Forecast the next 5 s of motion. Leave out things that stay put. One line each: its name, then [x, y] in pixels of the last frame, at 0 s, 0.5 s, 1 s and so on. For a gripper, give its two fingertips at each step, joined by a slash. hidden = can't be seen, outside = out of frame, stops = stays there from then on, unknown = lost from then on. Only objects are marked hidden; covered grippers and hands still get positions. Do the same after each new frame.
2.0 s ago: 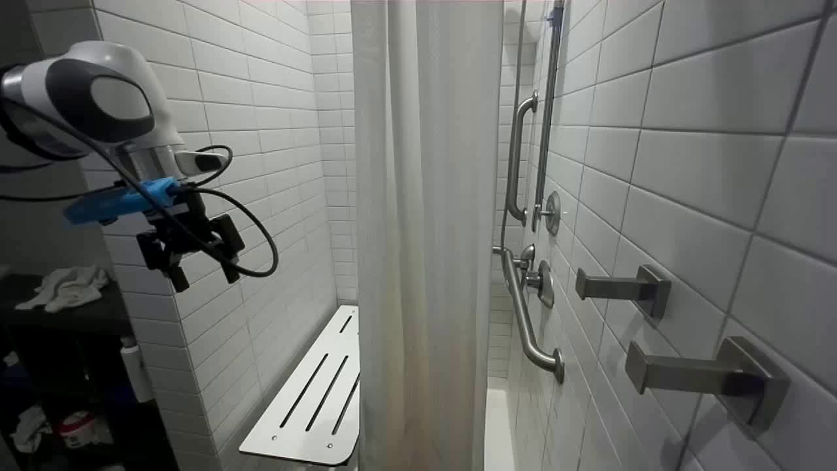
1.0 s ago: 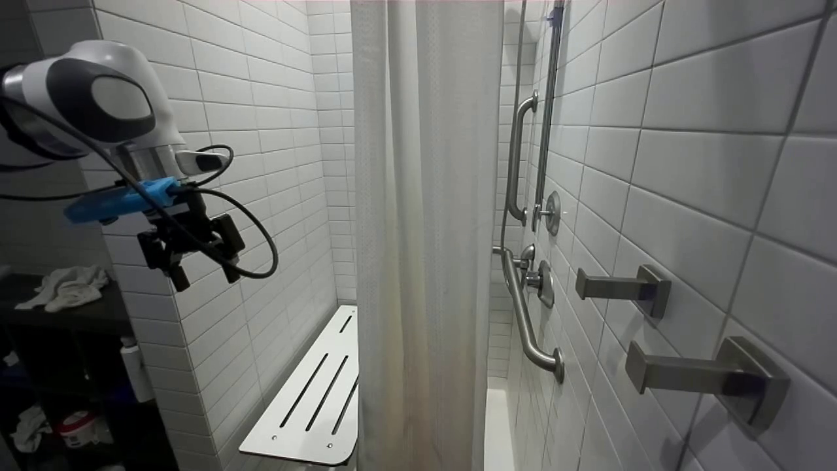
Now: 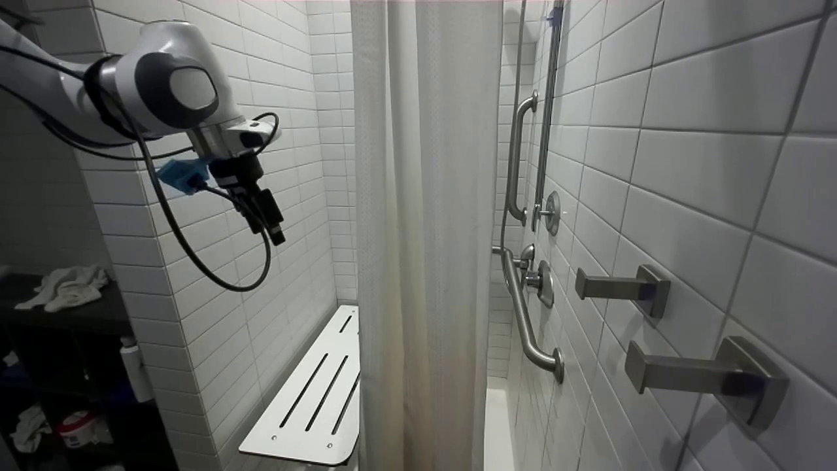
gripper: [281, 245]/[261, 235] [286, 224]/[280, 205] [282, 202]/[286, 182] [296, 209]/[307, 191] [303, 214]/[316, 197] [314, 204]/[333, 189] [310, 202]/[332, 189] stops

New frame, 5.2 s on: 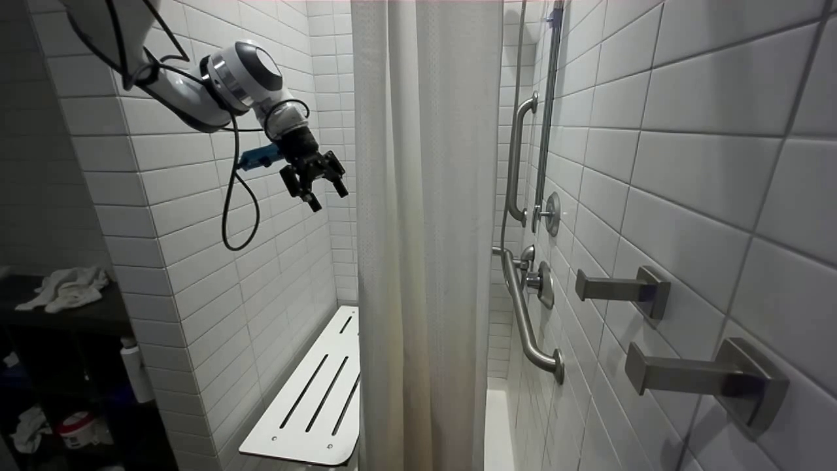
gripper: [320, 211]/[344, 197] [352, 229]/[377, 218] [368, 228]/[378, 224] [374, 223]/[375, 223] [368, 221]/[369, 221] [361, 218]/[362, 217] [355, 206]/[356, 206] [350, 201]/[351, 201] [344, 201]/[345, 200] [330, 197]/[331, 197] [329, 203]/[330, 202]

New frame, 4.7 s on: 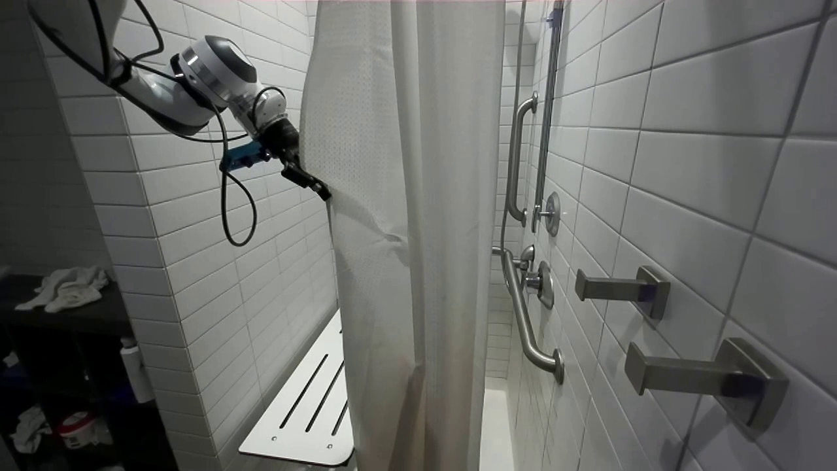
white shower curtain: [411, 225] [409, 226] [403, 228] [400, 230] [396, 230] [391, 231] [385, 233] [381, 234] [377, 235] [372, 235] [369, 237]
gripper: [329, 199]/[330, 198] [327, 203]/[327, 203] [315, 205]/[315, 205] [311, 210]/[311, 210] [305, 208]/[305, 208] [297, 201]/[297, 201] [293, 195]/[293, 195] [289, 192]/[289, 192] [281, 188]/[281, 188] [274, 186]/[274, 186] [265, 187]/[265, 187]

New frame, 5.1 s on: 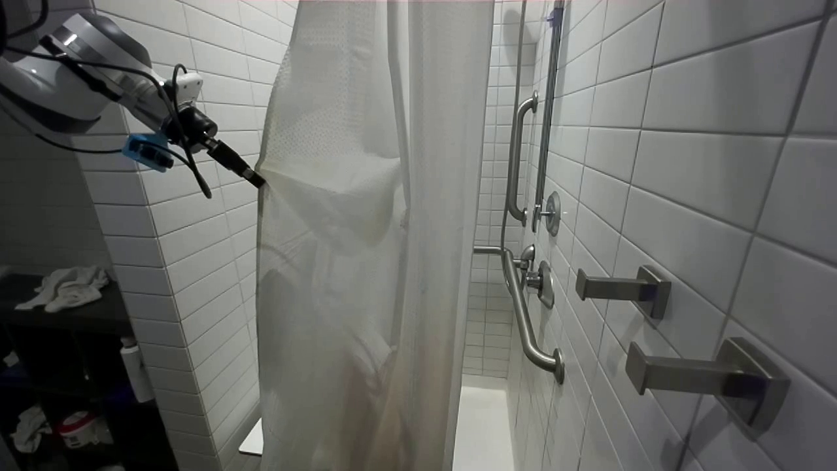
white shower curtain: [369, 237] [363, 237] [357, 238] [354, 238] [351, 238] [348, 238] [342, 237] [339, 237] [336, 236] [333, 235] [329, 233]
gripper: [264, 186]/[264, 186] [252, 182]/[252, 182] [245, 177]/[245, 177] [239, 172]/[239, 172] [236, 165]/[236, 166] [226, 157]/[226, 157] [214, 158]/[214, 158] [207, 161]/[207, 161] [199, 161]/[200, 162] [194, 165]/[194, 165] [184, 167]/[185, 168]

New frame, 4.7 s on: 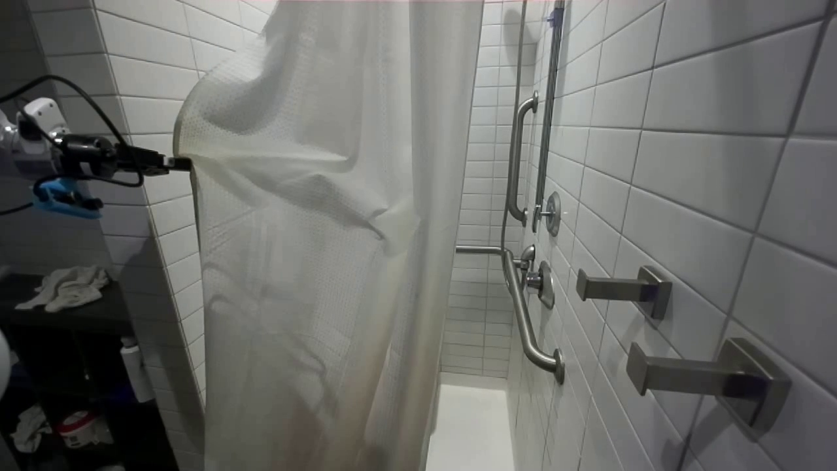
white shower curtain: [332, 234] [327, 233] [322, 232] [317, 230] [311, 229] [310, 229] [310, 229] [308, 229] [306, 228] stops
gripper: [192, 166]/[192, 166] [180, 168]/[181, 168] [171, 163]/[171, 163] [171, 152]/[171, 152] [154, 162]/[154, 162] [149, 165]/[150, 165] [149, 164]/[150, 164] [148, 163]/[148, 163] [145, 164]/[145, 164] [137, 168]/[137, 169] [130, 171]/[131, 171]

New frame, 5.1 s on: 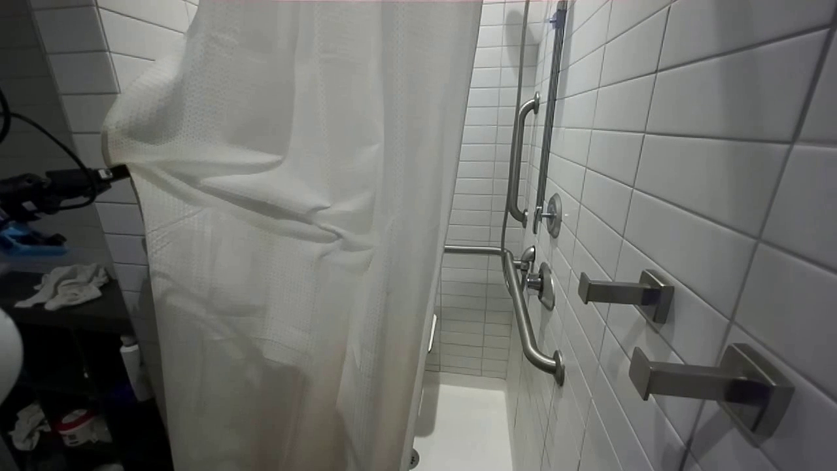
white shower curtain: [299, 226] [299, 226] [299, 225] [298, 225] [295, 224] [293, 224] [292, 224] [291, 224] [308, 223] [342, 221] [370, 220]
gripper: [130, 171]/[130, 171] [125, 172]/[125, 172] [121, 176]/[121, 176] [118, 178]/[119, 178] [116, 177]/[116, 178] [114, 174]/[115, 174] [113, 176]/[113, 176] [109, 175]/[110, 176] [112, 173]/[113, 173] [108, 168]/[114, 170] [94, 165]/[113, 170]

